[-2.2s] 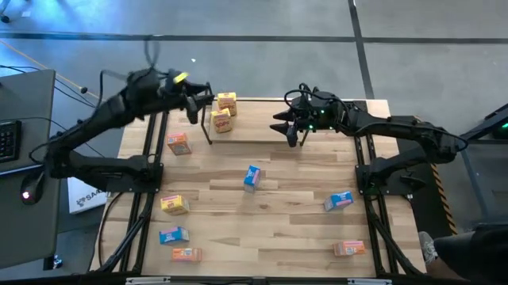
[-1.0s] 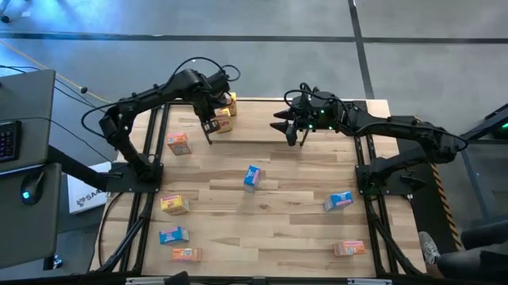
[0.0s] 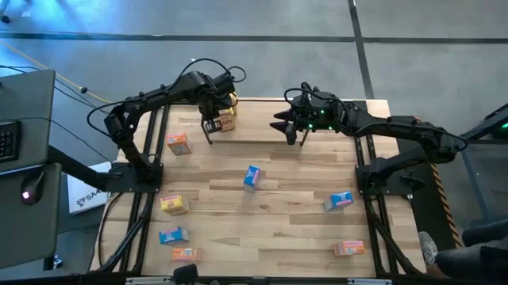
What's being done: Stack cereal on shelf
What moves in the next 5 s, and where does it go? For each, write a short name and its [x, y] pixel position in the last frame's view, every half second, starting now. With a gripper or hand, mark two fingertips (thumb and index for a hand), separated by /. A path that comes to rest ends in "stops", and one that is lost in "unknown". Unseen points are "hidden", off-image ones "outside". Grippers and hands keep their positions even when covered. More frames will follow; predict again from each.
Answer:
robot's left gripper: [213, 116]/[213, 116] [212, 109]/[212, 109] [220, 101]/[220, 101] [220, 98]/[220, 98] [216, 109]/[216, 110] [212, 122]/[210, 129] [194, 153]/[191, 165] [172, 185]/[172, 198] [172, 194]/[172, 208] [173, 194]/[174, 208] [172, 201]/[173, 214]

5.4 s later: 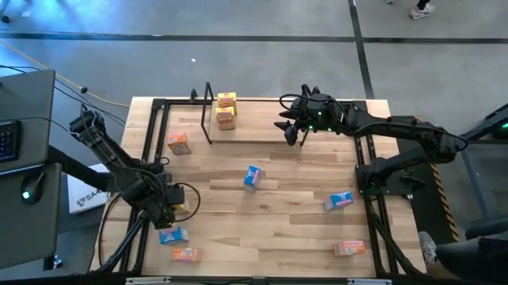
yellow cereal box: [176, 206] [190, 181] [214, 142] [227, 130] [229, 127] stops
robot's left gripper: [175, 200]/[175, 209] [181, 178]/[181, 185] [219, 130]/[219, 137] [223, 124]/[223, 131] [226, 122]/[225, 128] [228, 120]/[227, 129] [226, 116]/[226, 126] [231, 94]/[233, 102] [207, 94]/[207, 94] [200, 92]/[200, 92] [200, 92]/[200, 92]
robot's right gripper: [274, 123]/[279, 115] [274, 123]/[279, 115] [274, 123]/[279, 115] [274, 123]/[279, 116] [273, 127]/[277, 120] [272, 128]/[277, 121] [272, 128]/[277, 121] [270, 123]/[275, 116] [258, 126]/[260, 123] [250, 129]/[250, 129] [246, 130]/[246, 130]

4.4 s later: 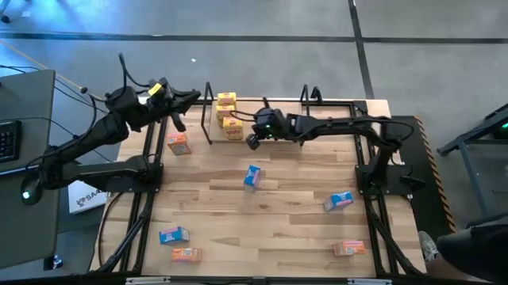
hand on the right: outside [487, 226]/[472, 229] [479, 245]/[471, 251] [479, 237]/[474, 245] outside outside outside outside outside outside outside
robot's left gripper: [200, 93]/[200, 93] [200, 92]/[200, 92] [200, 92]/[200, 92] [200, 92]/[200, 92] [200, 94]/[200, 94] [198, 107]/[198, 107] stops
robot's right gripper: [251, 128]/[251, 127] [247, 130]/[247, 130] [240, 132]/[240, 132] [238, 128]/[238, 128] [242, 128]/[242, 128] [269, 129]/[269, 129] [280, 122]/[281, 122] [281, 146]/[282, 134] [316, 187]/[317, 172] [346, 214]/[345, 197] [342, 205]/[341, 188]

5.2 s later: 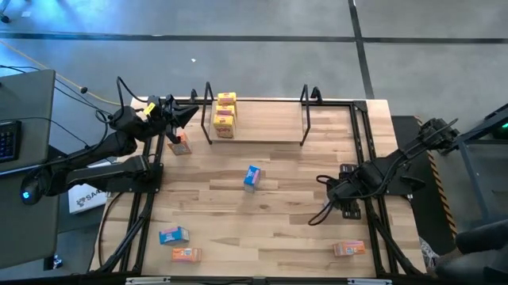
blue cereal box: [339, 201] [339, 201] [339, 201] hidden hidden hidden hidden hidden [252, 105] stops
robot's right gripper: [342, 205]/[341, 189] [343, 210]/[341, 195] [339, 207]/[337, 192] [337, 208]/[335, 193] [337, 209]/[336, 197] [298, 174]/[298, 170] [259, 108]/[259, 104] [261, 111]/[261, 107] [257, 110]/[257, 106] [258, 112]/[259, 102] [256, 102]/[259, 91]

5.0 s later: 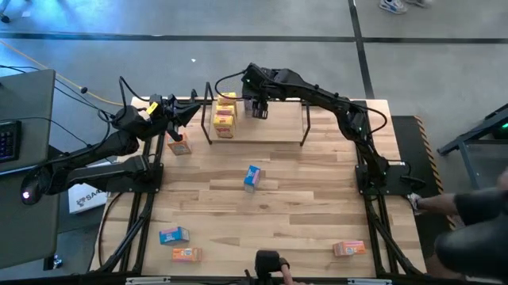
blue cereal box: [252, 179] [252, 179] [252, 179] [252, 179] [252, 179] [252, 179] [252, 179] [252, 176] [253, 158] [254, 123] [250, 118]
hand on the right: outside [480, 124]/[472, 132] [441, 60]/[432, 67] [380, 27]/[373, 31] outside outside outside [182, 54]/[175, 50] outside outside outside
robot's right gripper: [256, 102]/[259, 91] [258, 99]/[261, 88] [261, 146]/[261, 138] [257, 175]/[263, 168] [254, 171]/[264, 171] [250, 167]/[261, 170] [248, 169]/[259, 172] [247, 173]/[259, 176] [251, 153]/[253, 153] [256, 117]/[257, 114] [252, 116]/[253, 111]

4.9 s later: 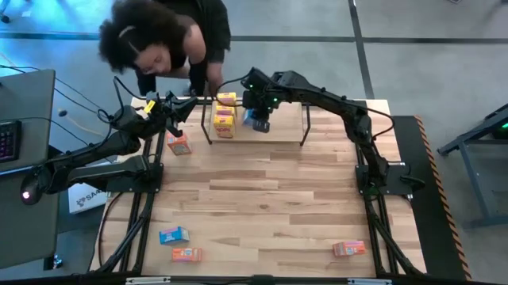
hand on the left: outside outside outside outside outside [284, 283]/[279, 272] [307, 282]/[299, 267] [304, 280]/[292, 266] [301, 277]/[286, 261] [297, 276]/[280, 260] [291, 275]/[275, 260]
hand on the right: outside [194, 54]/[191, 66] outside outside [398, 85]/[389, 93] [447, 102]/[435, 112] outside outside outside outside outside
robot's right gripper: [254, 117]/[254, 113] [253, 117]/[253, 110] [263, 108]/[264, 105] [234, 108]/[234, 107] [233, 107]/[233, 107] [243, 94]/[243, 94] [272, 89]/[272, 89] [265, 98]/[265, 98] [266, 102]/[266, 102] [261, 104]/[261, 104] [257, 102]/[257, 102]

